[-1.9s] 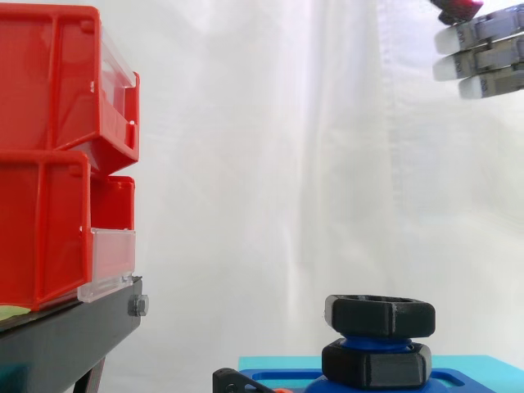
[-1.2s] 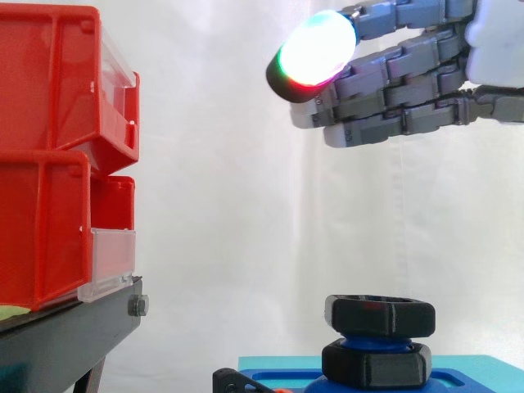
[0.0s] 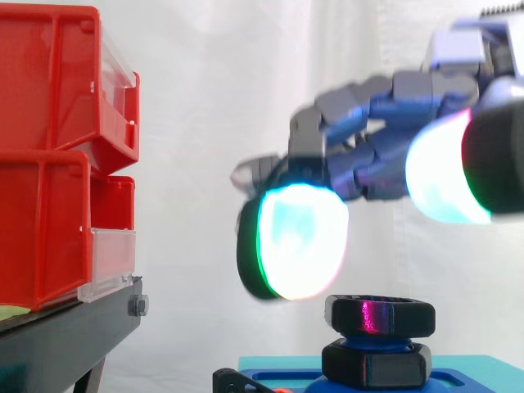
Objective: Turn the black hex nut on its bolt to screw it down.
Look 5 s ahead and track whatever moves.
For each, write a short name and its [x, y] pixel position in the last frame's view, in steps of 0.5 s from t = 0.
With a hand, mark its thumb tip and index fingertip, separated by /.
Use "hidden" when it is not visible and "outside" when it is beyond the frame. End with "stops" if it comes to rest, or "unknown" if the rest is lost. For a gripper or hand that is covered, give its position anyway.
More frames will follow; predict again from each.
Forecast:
five-fingered robot hand: [467, 196]/[282, 288] [499, 255]/[301, 329] [489, 253]/[302, 315] [479, 250]/[303, 301] [470, 249]/[293, 301] [470, 249]/[291, 301] [477, 264]/[301, 312] [478, 281]/[301, 326] [475, 282]/[301, 321] [474, 273]/[305, 305] [469, 234]/[311, 263]

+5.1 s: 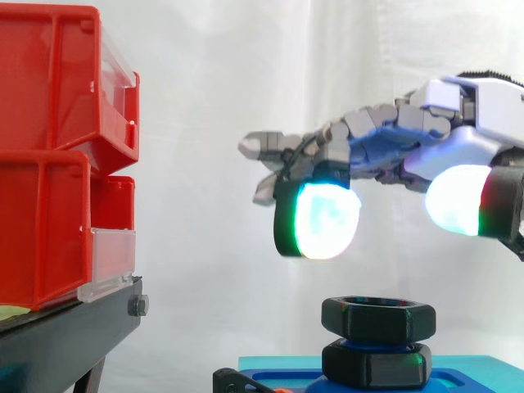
five-fingered robot hand: [468, 225]/[313, 254] [472, 209]/[293, 248] [495, 261]/[301, 306] [499, 286]/[308, 331] [496, 294]/[308, 332] [491, 300]/[307, 329] [487, 295]/[308, 319] [485, 273]/[313, 298] [482, 252]/[317, 278] [494, 235]/[308, 269] [515, 257]/[306, 299]

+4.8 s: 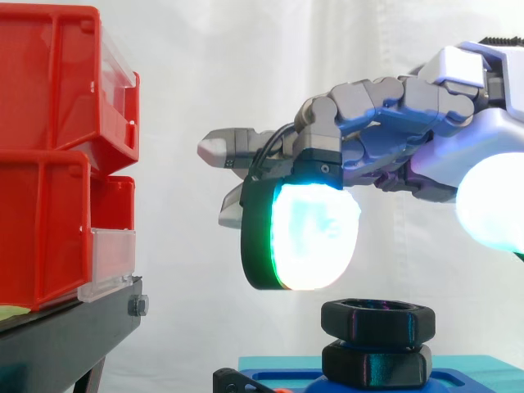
five-fingered robot hand: [514, 239]/[300, 283] [517, 283]/[315, 323] [514, 294]/[320, 327] [507, 300]/[321, 326] [496, 299]/[313, 316] [485, 288]/[314, 302] [489, 264]/[325, 282] [508, 242]/[327, 269] [522, 278]/[305, 312] [521, 360]/[278, 385] [506, 334]/[272, 362]

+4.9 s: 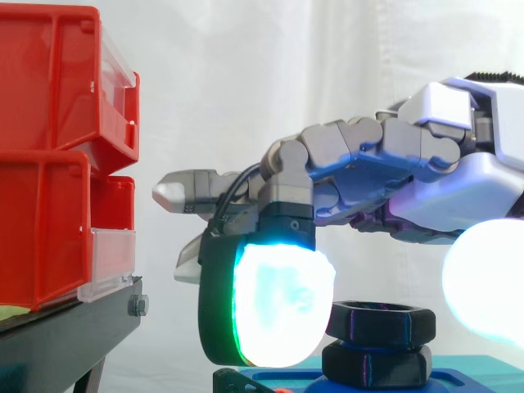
five-fingered robot hand: [508, 331]/[269, 360] [498, 346]/[285, 368] [489, 357]/[300, 373] [483, 351]/[303, 364] [477, 342]/[295, 348] [474, 335]/[297, 338] [471, 327]/[300, 327] [470, 328]/[307, 328] [470, 341]/[323, 345] [470, 278]/[314, 283] [455, 287]/[280, 295]

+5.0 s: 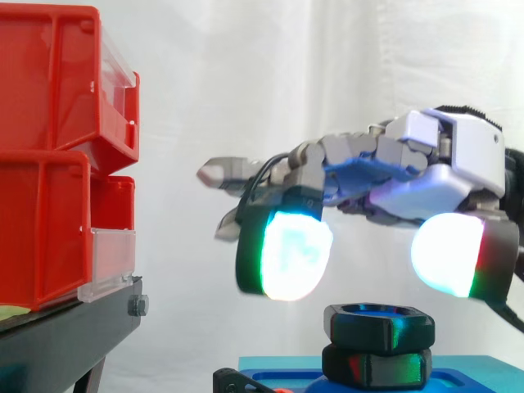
five-fingered robot hand: [455, 287]/[280, 295] [465, 329]/[278, 336] [474, 371]/[275, 377] [477, 373]/[279, 381] [475, 348]/[286, 361] [476, 339]/[296, 355] [481, 343]/[299, 357] [479, 340]/[296, 349] [476, 336]/[295, 341] [475, 331]/[297, 335] [475, 326]/[303, 328]

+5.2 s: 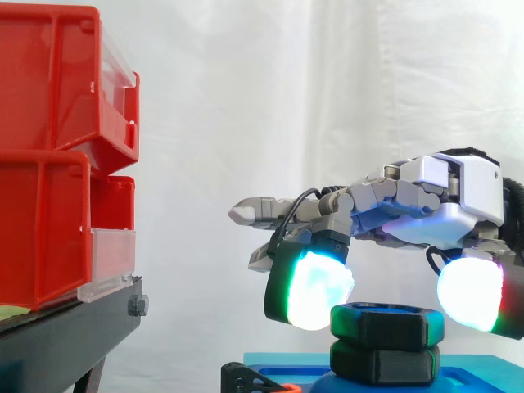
black hex nut: [387, 327] [380, 331] [380, 331] [380, 331] [380, 331] [380, 331] [380, 330] [381, 329] [376, 330] stops
five-fingered robot hand: [475, 324]/[305, 325] [473, 302]/[317, 307] [467, 263]/[313, 264] [486, 289]/[307, 295] [493, 338]/[305, 342] [488, 345]/[306, 347] [482, 338]/[302, 336] [476, 332]/[299, 324] [473, 324]/[303, 313] [478, 318]/[308, 307] [496, 311]/[309, 301]

